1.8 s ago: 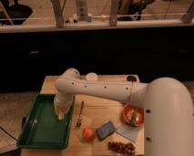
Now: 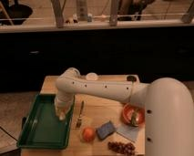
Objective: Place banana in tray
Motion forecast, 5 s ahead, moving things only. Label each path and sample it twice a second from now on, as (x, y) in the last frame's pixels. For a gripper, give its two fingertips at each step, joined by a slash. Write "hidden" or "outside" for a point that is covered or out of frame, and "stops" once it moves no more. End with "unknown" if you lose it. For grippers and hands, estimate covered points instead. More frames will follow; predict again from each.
yellow banana: (63, 112) (63, 112) (63, 111) (62, 112) (64, 119) (65, 122) stops
robot's right gripper: (62, 116)/(60, 116) (62, 116)/(60, 116) (66, 115)/(55, 117) (71, 114)/(48, 117) stops

